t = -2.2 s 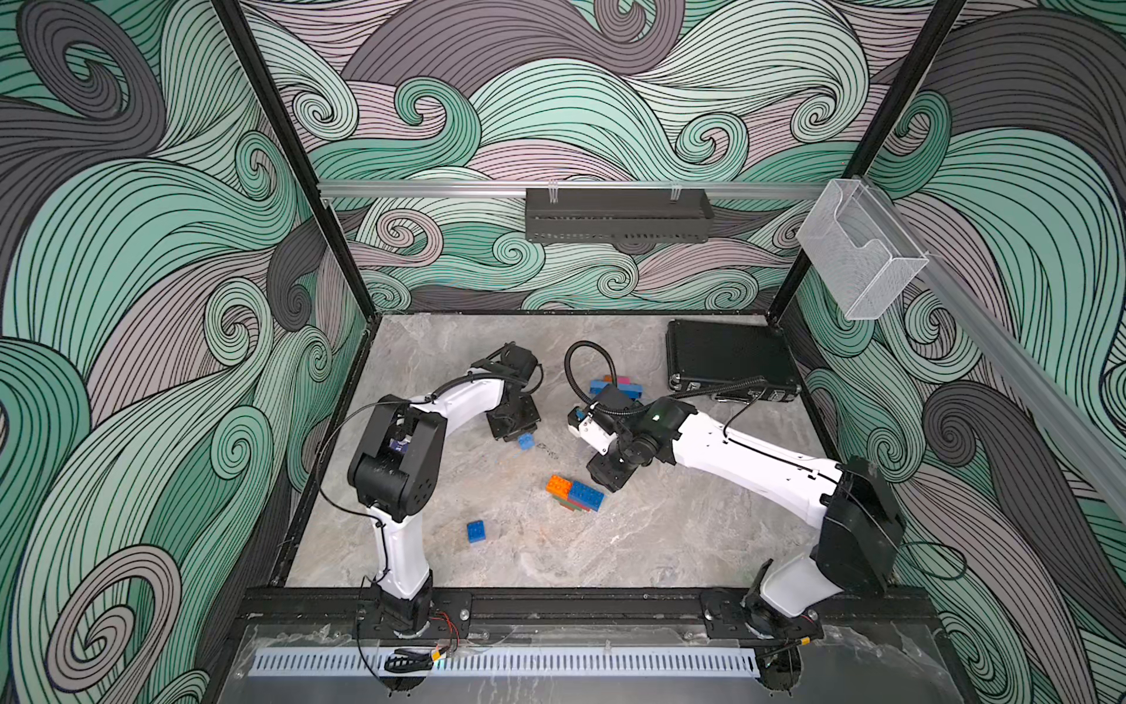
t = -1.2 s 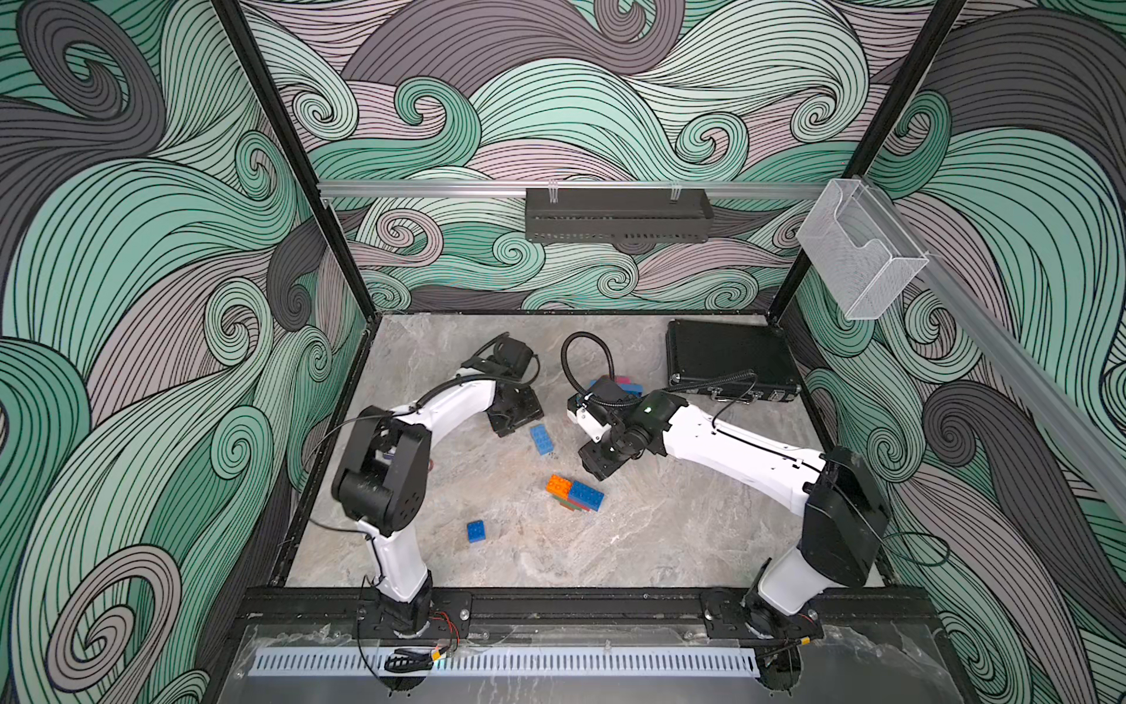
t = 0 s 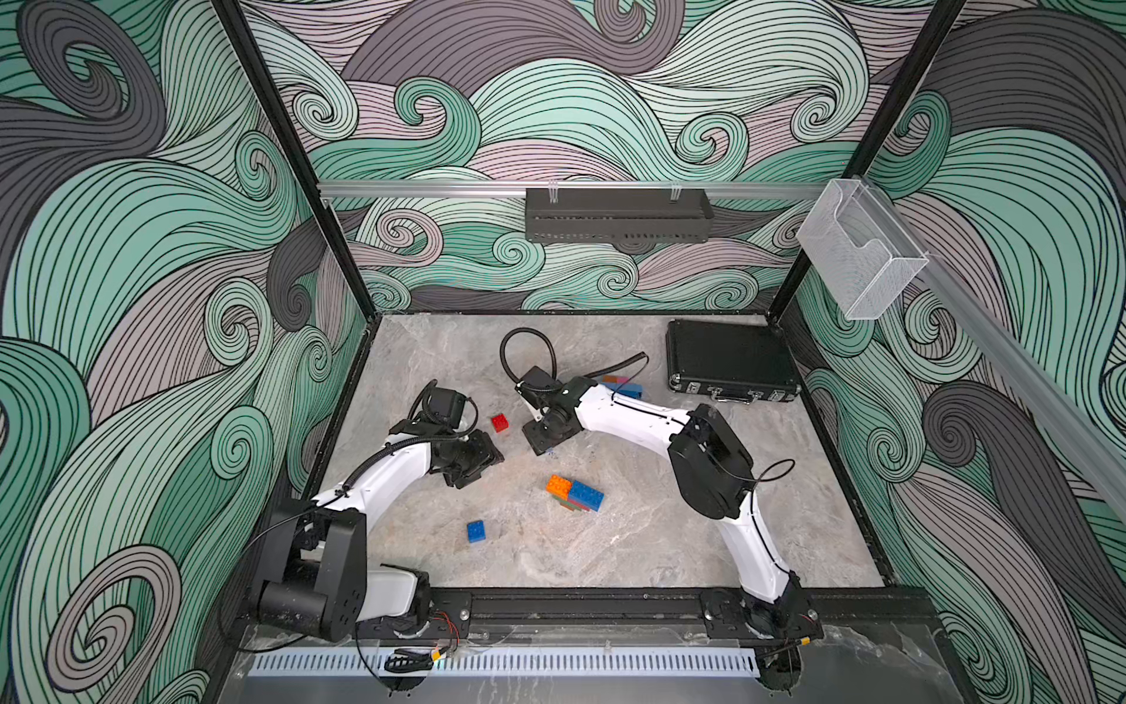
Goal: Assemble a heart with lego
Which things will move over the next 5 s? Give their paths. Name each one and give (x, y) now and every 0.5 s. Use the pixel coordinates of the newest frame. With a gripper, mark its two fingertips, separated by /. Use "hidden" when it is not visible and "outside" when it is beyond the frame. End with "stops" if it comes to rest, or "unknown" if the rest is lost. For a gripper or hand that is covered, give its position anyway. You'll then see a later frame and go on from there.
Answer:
robot's right gripper: (533, 444)/(555, 432) (535, 447)/(551, 438) (536, 448)/(549, 439) (538, 448)/(548, 440) (544, 439)/(553, 430) (556, 482)/(563, 470) (557, 488)/(563, 476) (558, 487)/(565, 475) (560, 490)/(567, 477) stops

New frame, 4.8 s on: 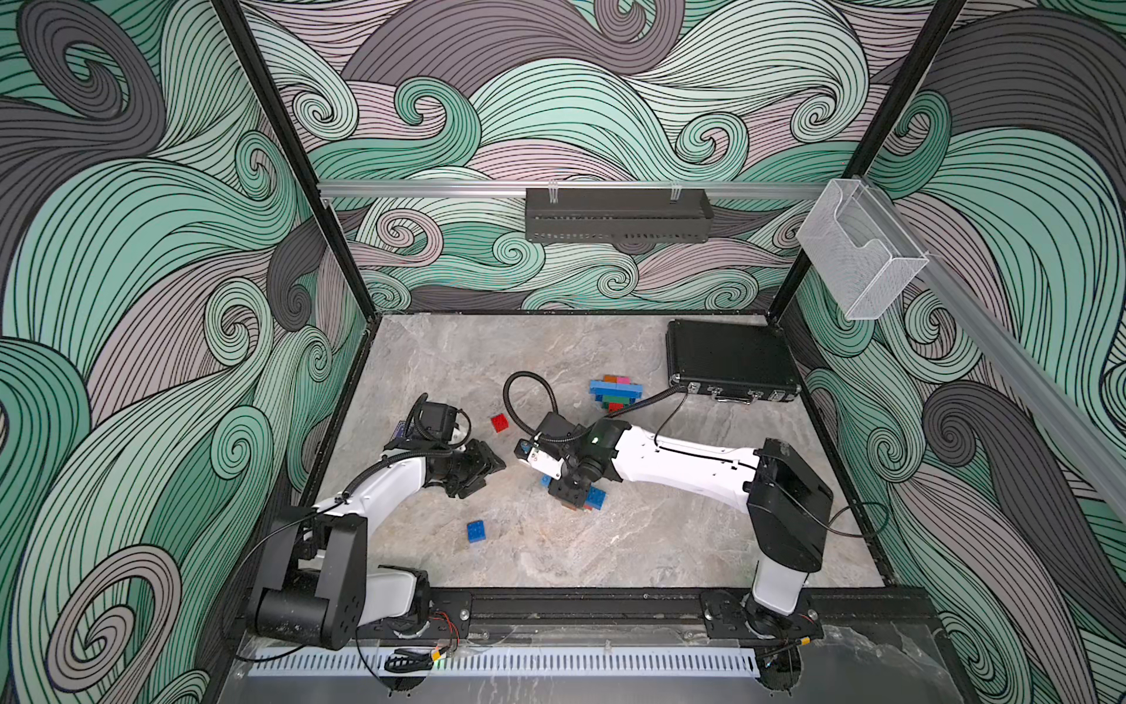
small red lego brick: (500, 422) (500, 422) (500, 422) (500, 422) (500, 422) (500, 422) (500, 422) hidden hidden (500, 422) (525, 423)
robot's left gripper: (486, 482)/(504, 465) (485, 482)/(503, 465) (483, 481)/(501, 465) (479, 477)/(497, 461) (474, 474)/(493, 457) (474, 467)/(493, 450) (477, 439)/(498, 425) (485, 432)/(508, 426) (485, 425)/(505, 421) (490, 423)/(507, 421) (522, 419)/(539, 419)
robot's right gripper: (561, 493)/(566, 480) (560, 496)/(566, 482) (564, 496)/(569, 482) (565, 490)/(570, 476) (552, 485)/(557, 472) (547, 495)/(556, 468) (550, 471)/(565, 446) (572, 486)/(588, 462) (574, 485)/(590, 461) (574, 484)/(590, 460) (586, 468)/(604, 449)

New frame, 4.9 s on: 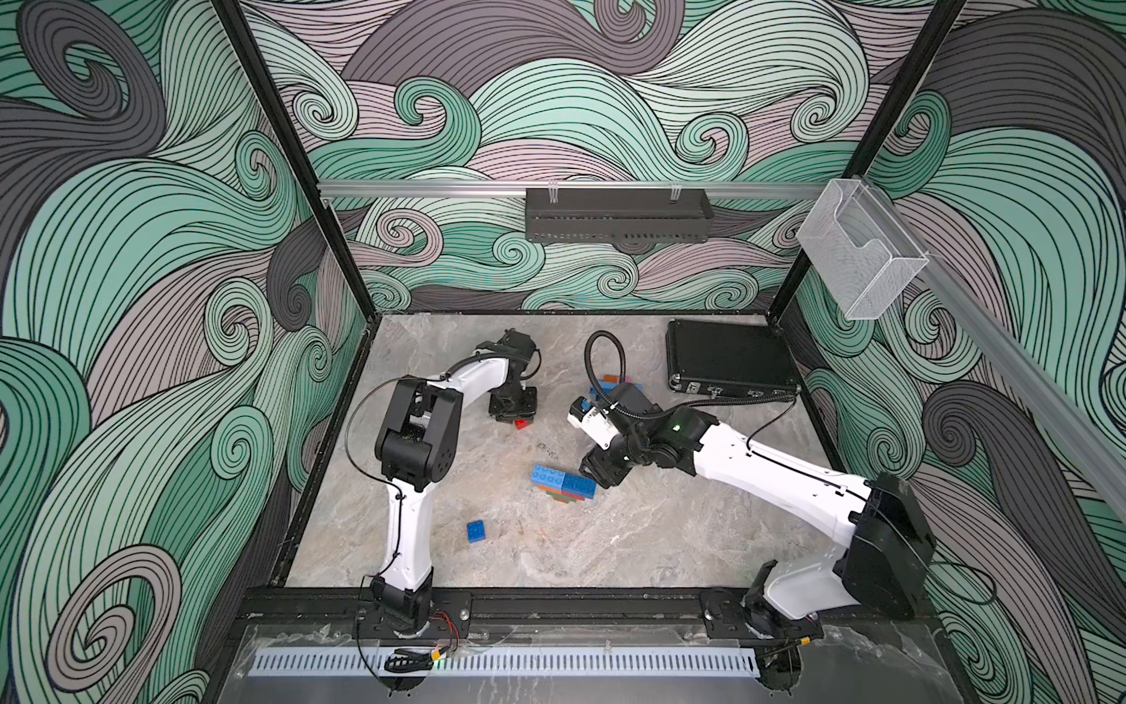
small red lego brick: (521, 422) (551, 426) (571, 427) (568, 426) hidden hidden hidden hidden hidden hidden (576, 466)
robot's left gripper: (515, 422)/(531, 421) (560, 421)/(576, 423) (558, 423)/(582, 426) (506, 416)/(530, 410) (494, 454)/(517, 445) (490, 464)/(513, 453) (490, 465)/(513, 455) (490, 466)/(513, 455) (495, 462)/(517, 451) (510, 482)/(530, 469) (531, 486)/(550, 475)
robot's right gripper: (582, 471)/(600, 451) (614, 458)/(636, 446) (613, 461)/(636, 451) (581, 435)/(606, 427) (560, 433)/(586, 429) (551, 433)/(570, 427) (557, 432)/(574, 424) (556, 429)/(569, 422) (559, 430)/(569, 424) (574, 426)/(583, 419) (573, 469)/(580, 458)

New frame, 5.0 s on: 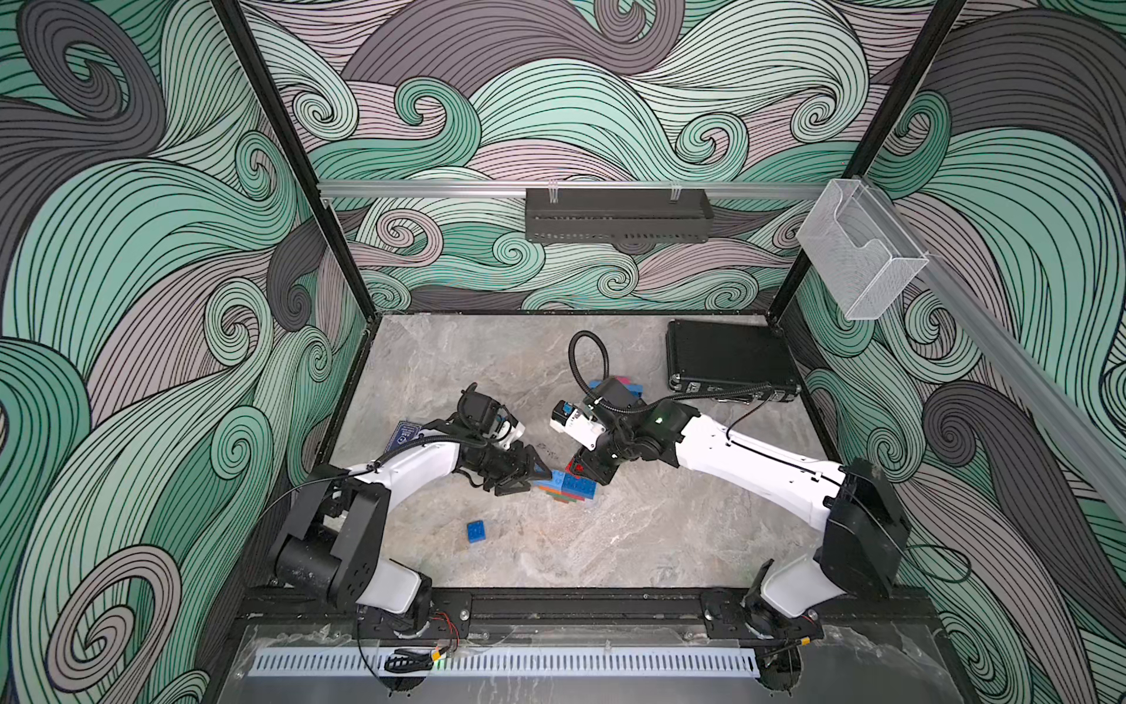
small blue lego brick: (475, 530) (475, 530) (475, 530) (475, 530) (475, 530) (475, 530) (475, 530) (475, 530) (475, 530) (475, 530) (499, 517)
robot's left gripper: (531, 487)/(551, 476) (535, 489)/(553, 479) (535, 488)/(553, 478) (535, 488)/(553, 478) (535, 488)/(553, 478) (528, 478)/(545, 467) (499, 487)/(520, 473) (490, 489)/(511, 474) (459, 510)/(483, 491) (463, 538)/(482, 519) (496, 518)/(513, 503)
robot's right gripper: (573, 469)/(580, 458) (569, 482)/(575, 470) (568, 483)/(574, 471) (567, 485)/(572, 472) (568, 486)/(573, 473) (568, 485)/(573, 472) (571, 499)/(578, 481) (566, 496)/(576, 471) (546, 486)/(559, 461) (534, 499)/(546, 473) (536, 502)/(549, 476)

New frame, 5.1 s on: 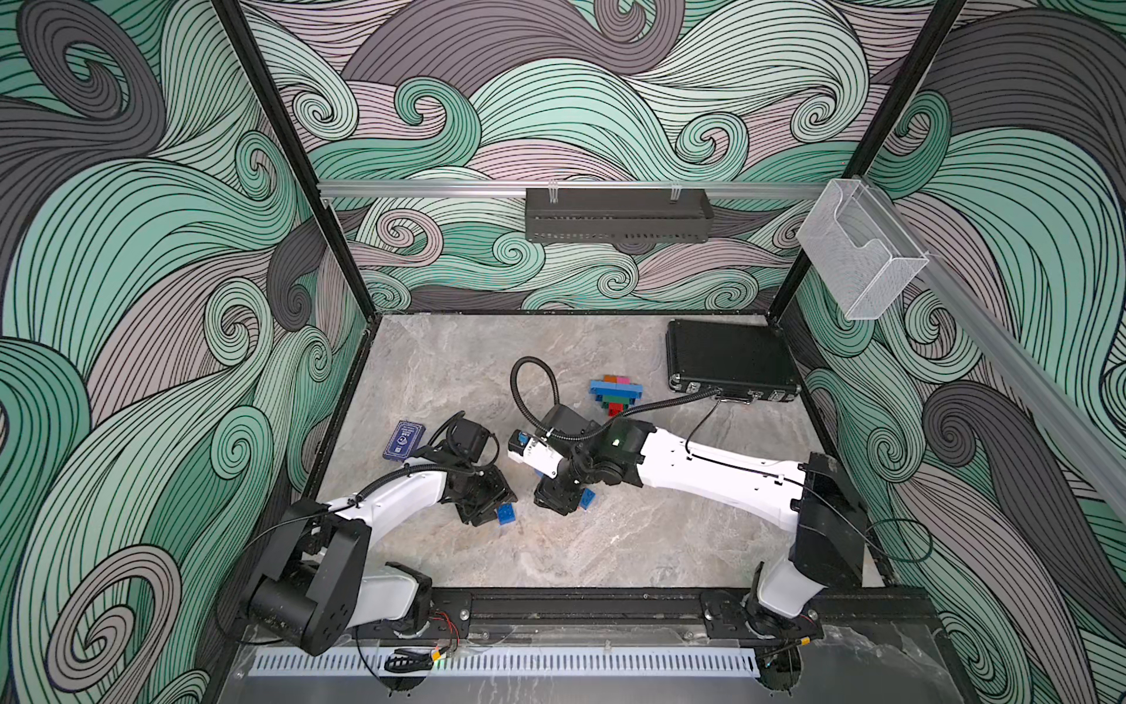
robot's left gripper: (497, 515)/(515, 499) (459, 492)/(478, 473) (424, 486)/(440, 463) (424, 488)/(438, 465) (425, 488)/(439, 466) (426, 488)/(440, 466) (436, 483)/(450, 461) (482, 467)/(496, 449) (510, 465)/(524, 450) stops
robot's right gripper: (537, 502)/(549, 478) (527, 522)/(535, 497) (510, 526)/(514, 500) (504, 523)/(506, 498) (507, 525)/(509, 506) (504, 524)/(506, 507) (504, 517)/(507, 503) (547, 466)/(555, 454) (562, 467)/(571, 456) (555, 470)/(565, 459) (557, 478)/(567, 468)

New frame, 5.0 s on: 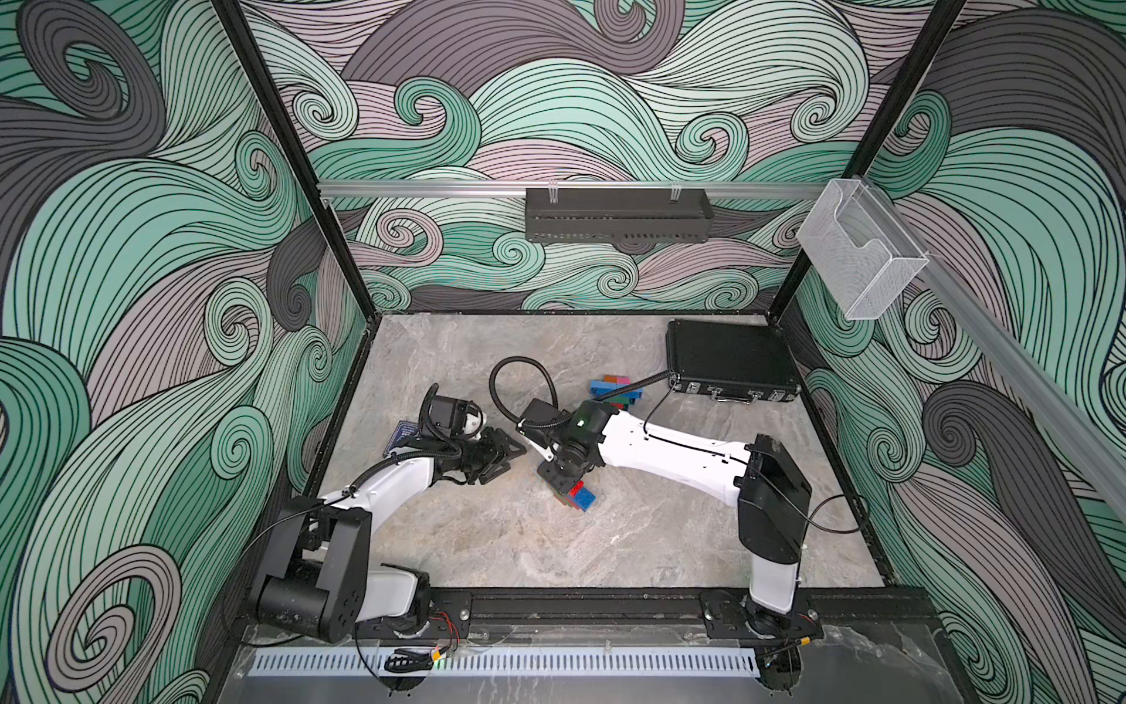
robot's left gripper: (511, 466)/(525, 451) (511, 466)/(525, 451) (511, 465)/(525, 450) (511, 466)/(525, 451) (510, 466)/(524, 451) (510, 467)/(524, 452) (508, 468)/(523, 453) (507, 469)/(522, 454) (508, 471)/(523, 455) (521, 476)/(537, 460) (536, 480)/(552, 466)

